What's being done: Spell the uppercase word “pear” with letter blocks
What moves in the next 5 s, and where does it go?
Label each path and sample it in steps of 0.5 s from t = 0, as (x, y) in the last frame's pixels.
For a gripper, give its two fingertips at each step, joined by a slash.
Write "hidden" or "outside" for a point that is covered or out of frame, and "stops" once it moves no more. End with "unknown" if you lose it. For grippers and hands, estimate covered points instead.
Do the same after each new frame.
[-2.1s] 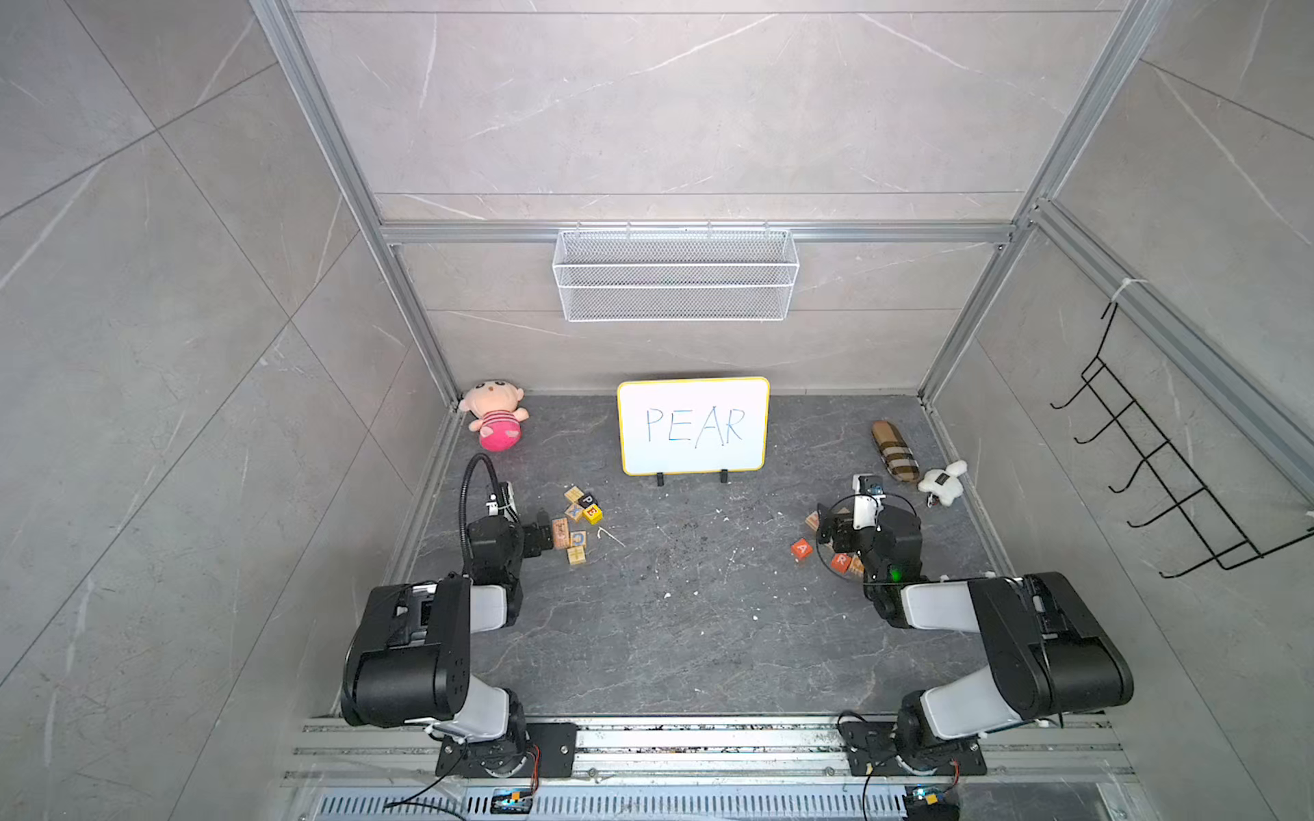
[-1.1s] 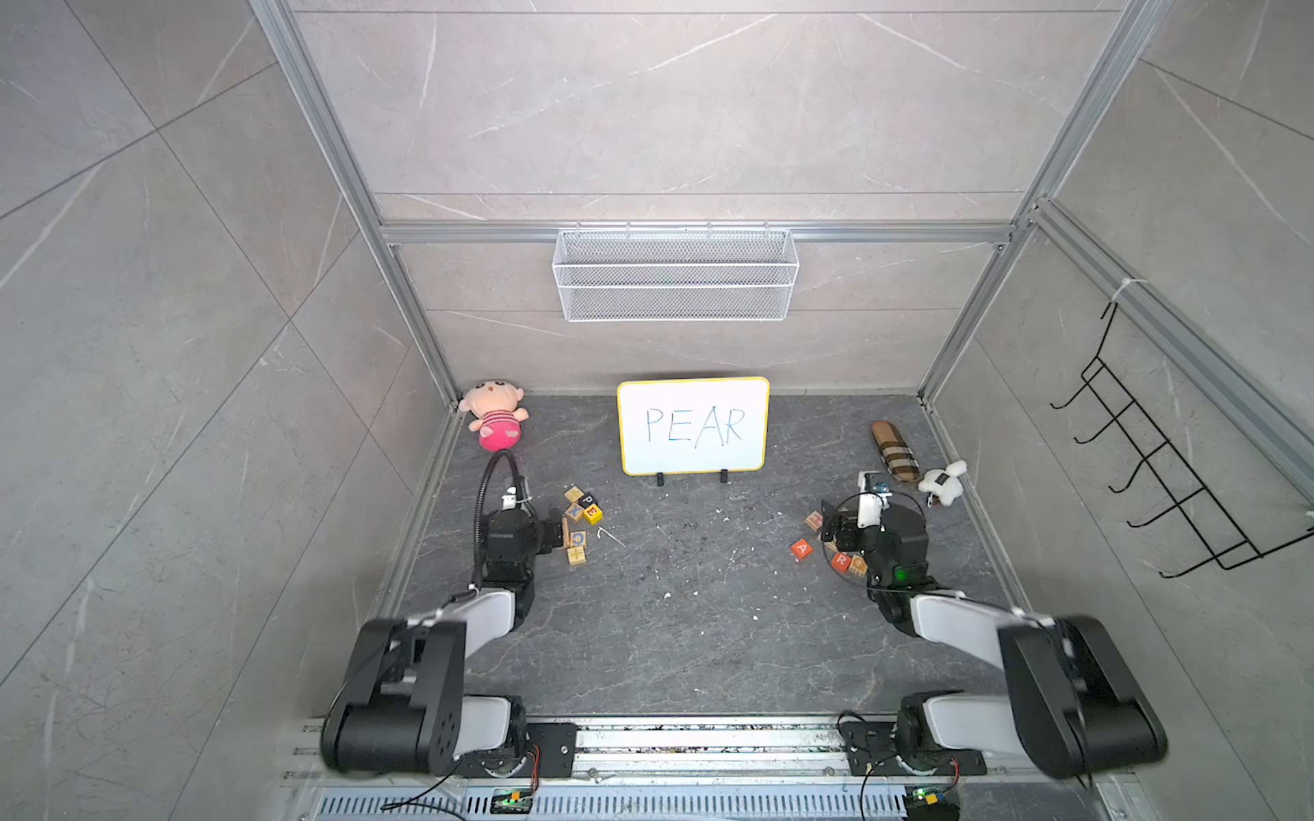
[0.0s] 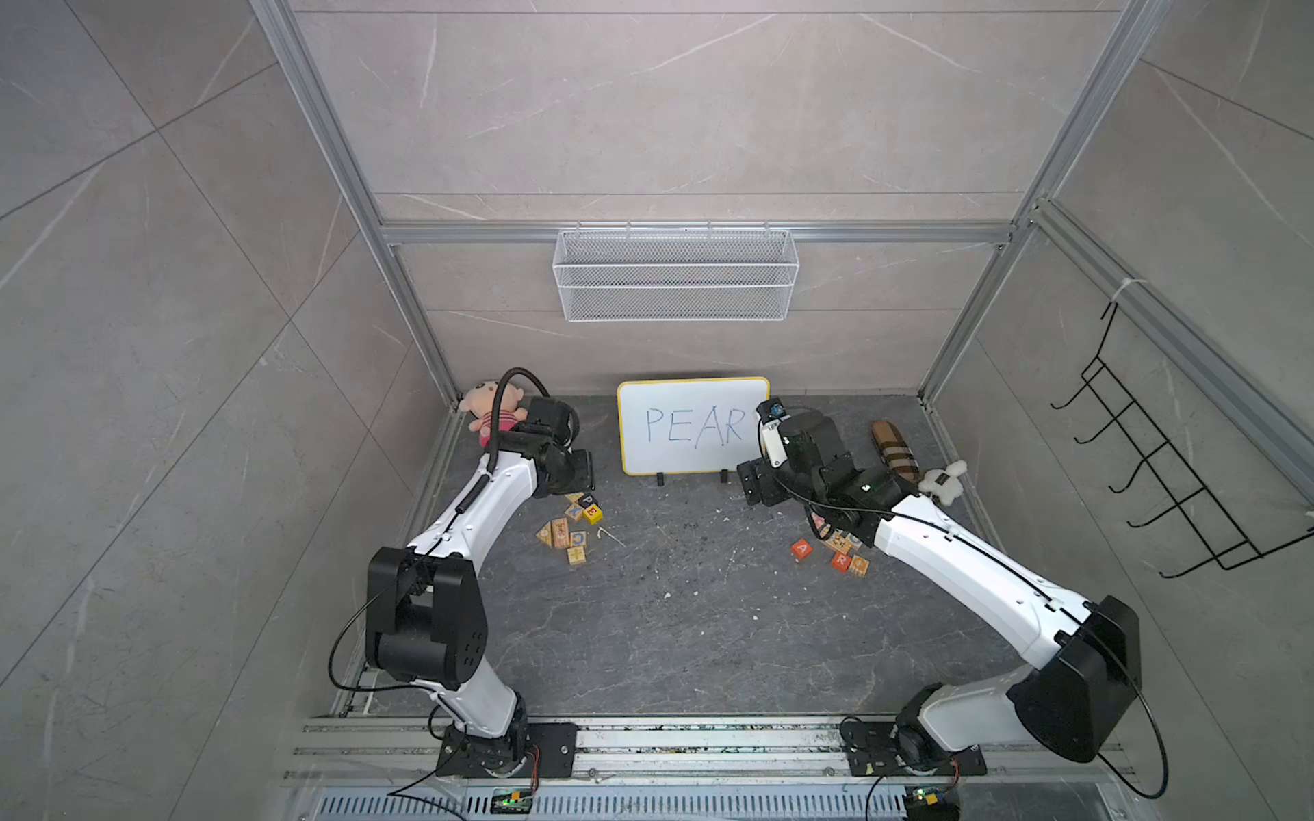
robot's left gripper: (559, 484)/(591, 480) (576, 511)/(606, 509) (580, 497)/(605, 497) (580, 501)/(603, 502) (580, 495)/(605, 496) (566, 493)/(592, 494) (576, 494)/(599, 495) (577, 500)/(595, 501) (581, 494)/(594, 495) (654, 512)/(669, 515) (659, 562)/(673, 565)
robot's right gripper: (739, 471)/(785, 452) (738, 469)/(784, 450) (739, 472)/(787, 453) (742, 473)/(791, 453) (742, 473)/(792, 453) (743, 473)/(793, 453) (743, 473)/(793, 453) (743, 473)/(793, 453) (743, 474)/(793, 453) (749, 474)/(800, 454) (762, 482)/(815, 464)

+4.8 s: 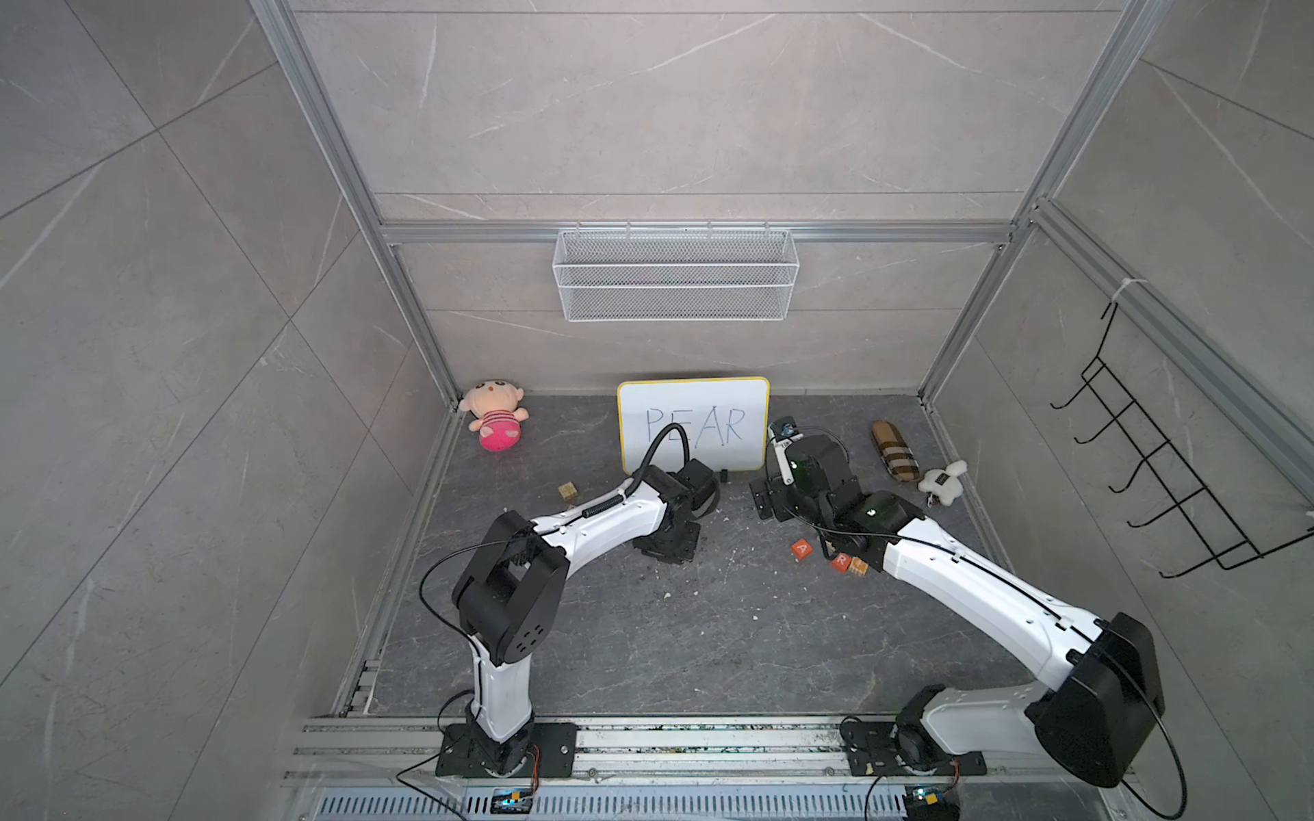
robot's left gripper: (660, 552)/(674, 555) (652, 559)/(682, 564) (636, 551)/(669, 557) (653, 605)/(653, 605) (673, 579)/(674, 579) (671, 575)/(672, 576) (675, 549)/(676, 549) (663, 521)/(670, 523) (638, 534)/(676, 544) (645, 548)/(681, 558) (657, 543)/(678, 549)

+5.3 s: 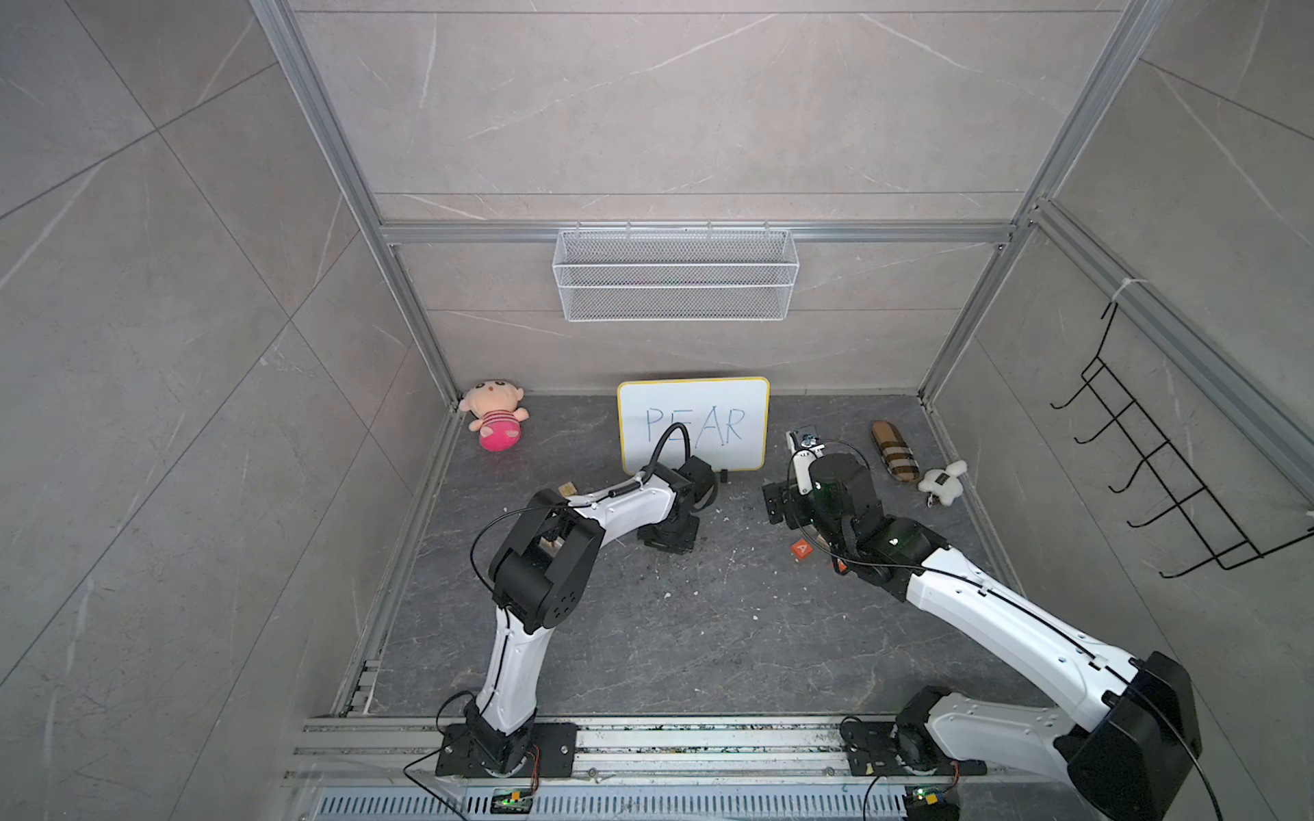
robot's left gripper: (659, 543)/(674, 547) (652, 541)/(666, 543) (634, 537)/(648, 538) (627, 537)/(656, 538) (619, 528)/(666, 530) (607, 493)/(644, 493) (561, 506)/(597, 509) (572, 500)/(609, 509) (584, 506)/(615, 516) stops

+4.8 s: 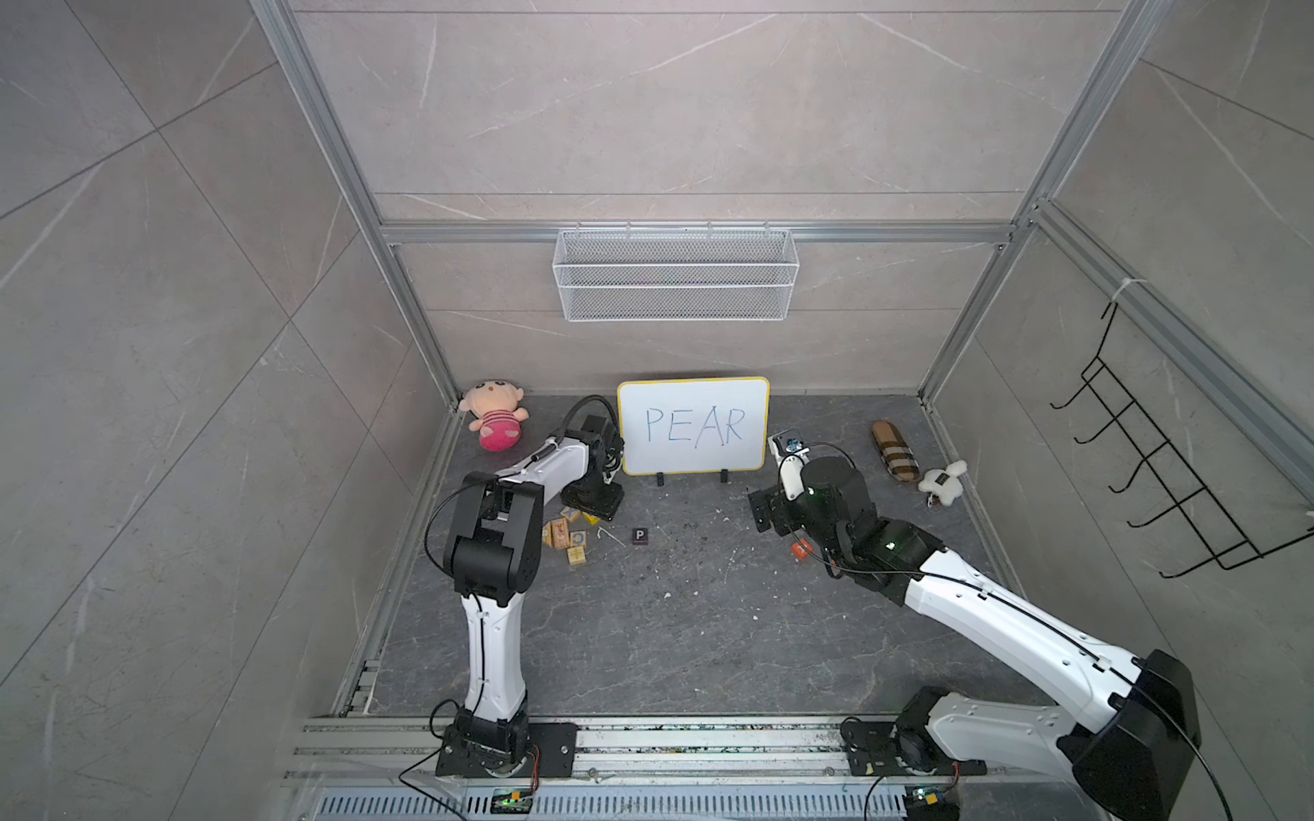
yellow letter E block: (593, 515) (595, 517) (608, 523) (608, 523) (606, 523) (609, 521) (624, 509) (673, 513) (671, 532) stops
robot's left gripper: (585, 508)/(611, 518) (590, 516)/(618, 523) (591, 513)/(622, 519) (592, 520)/(623, 524) (598, 521)/(617, 523) (596, 520)/(610, 521) (622, 506)/(636, 508) (666, 513)/(680, 514) (666, 532)/(680, 532) stops

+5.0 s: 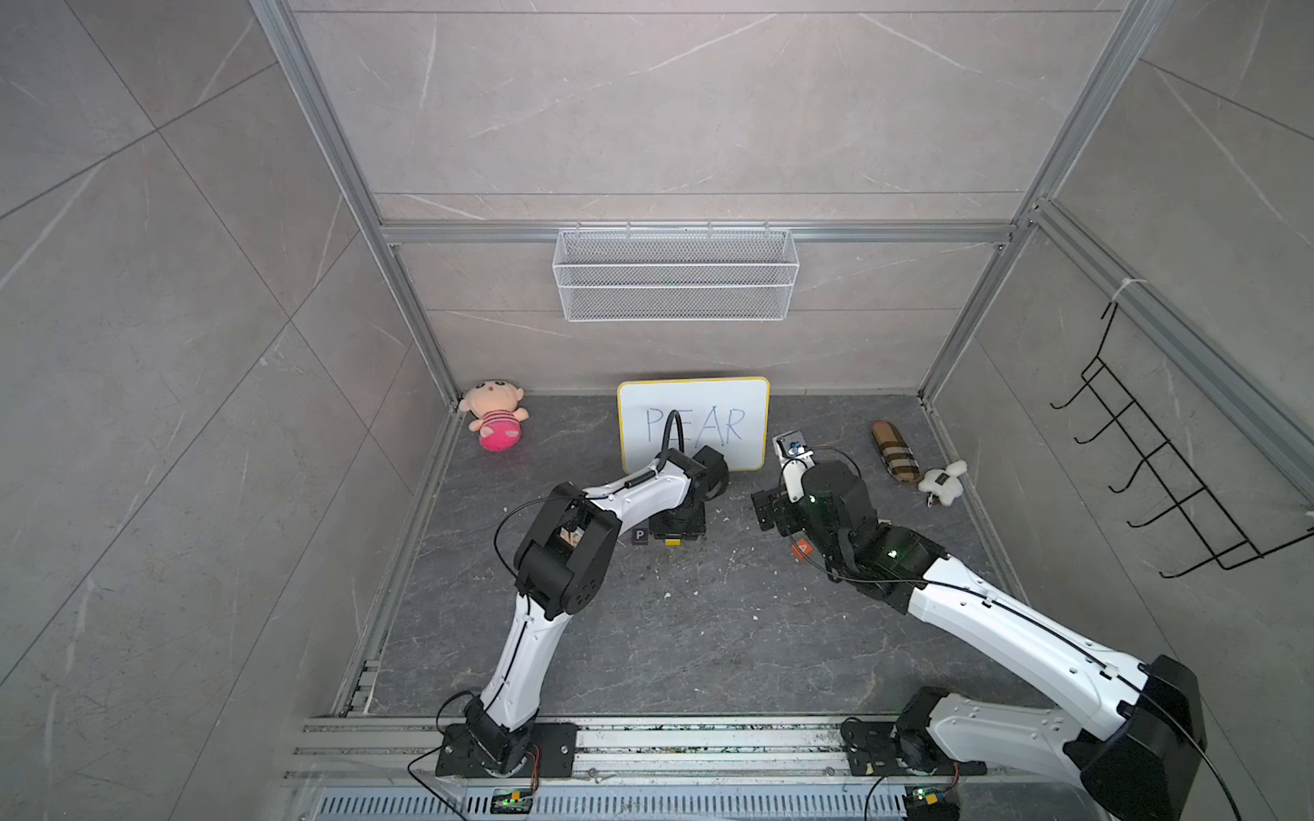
robot's left gripper: (663, 536)/(680, 536) (659, 535)/(682, 535) (661, 510)/(690, 510) (664, 476)/(696, 478) (683, 502)/(714, 512) (690, 497)/(720, 507) (681, 503)/(712, 514) stops
robot's right gripper: (755, 485)/(809, 464) (755, 485)/(808, 464) (752, 488)/(805, 466) (757, 481)/(811, 462) (776, 473)/(820, 469) (801, 539)/(833, 542) (780, 557)/(806, 566) (784, 555)/(786, 556) (797, 532)/(806, 534) (791, 519)/(841, 532) (788, 523)/(835, 544)

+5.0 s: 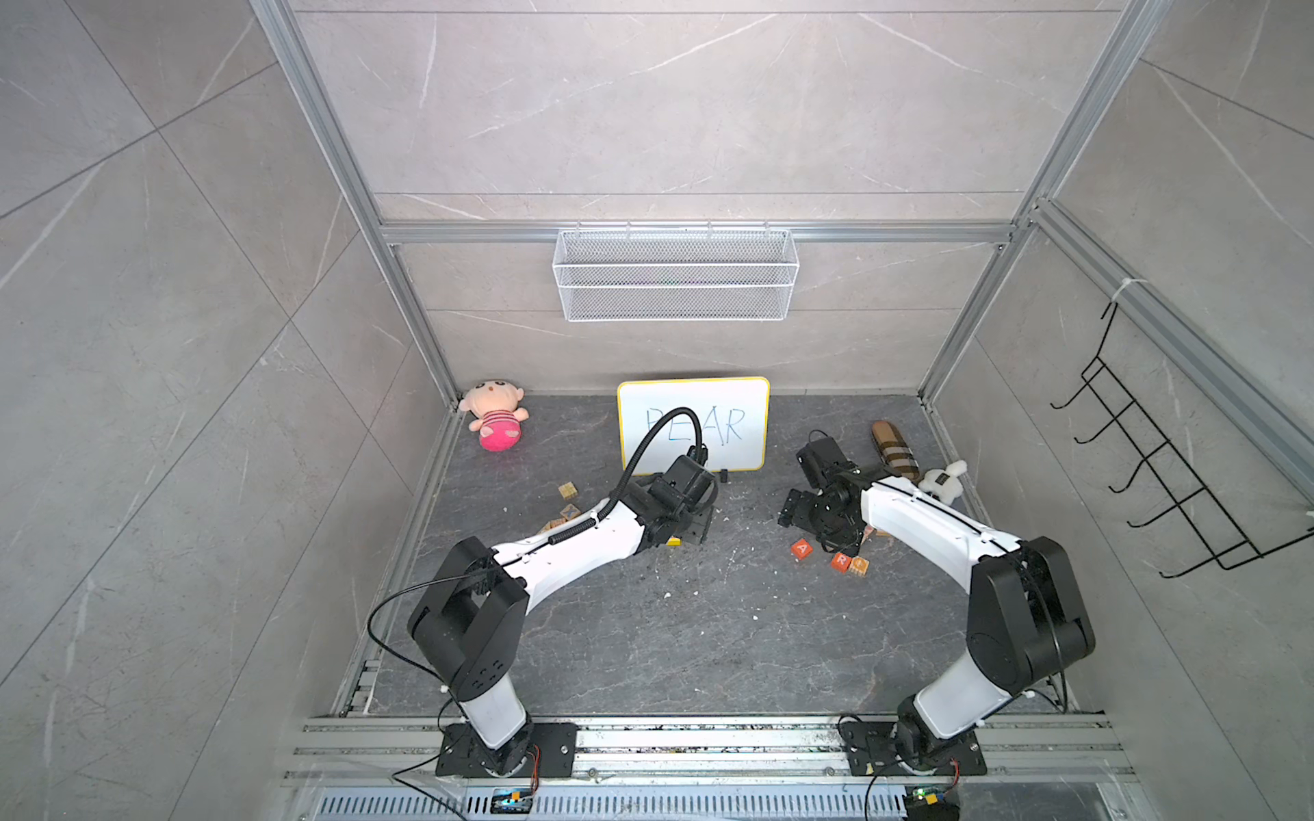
robot's left gripper: (673, 508)/(703, 519) (672, 507)/(702, 518) (668, 505)/(699, 517) (664, 508)/(694, 519) (662, 508)/(692, 519) (661, 507)/(691, 518) (661, 508)/(691, 519) (662, 506)/(693, 517) (669, 504)/(700, 517) (652, 504)/(683, 515) (632, 503)/(664, 511)
robot's right gripper: (788, 523)/(835, 544) (786, 533)/(829, 559) (783, 535)/(817, 560) (786, 537)/(815, 559) (790, 538)/(815, 556) (793, 545)/(813, 560) (796, 546)/(812, 558) (801, 547)/(814, 555) (803, 533)/(817, 540) (762, 510)/(777, 513) (717, 529)/(732, 528)

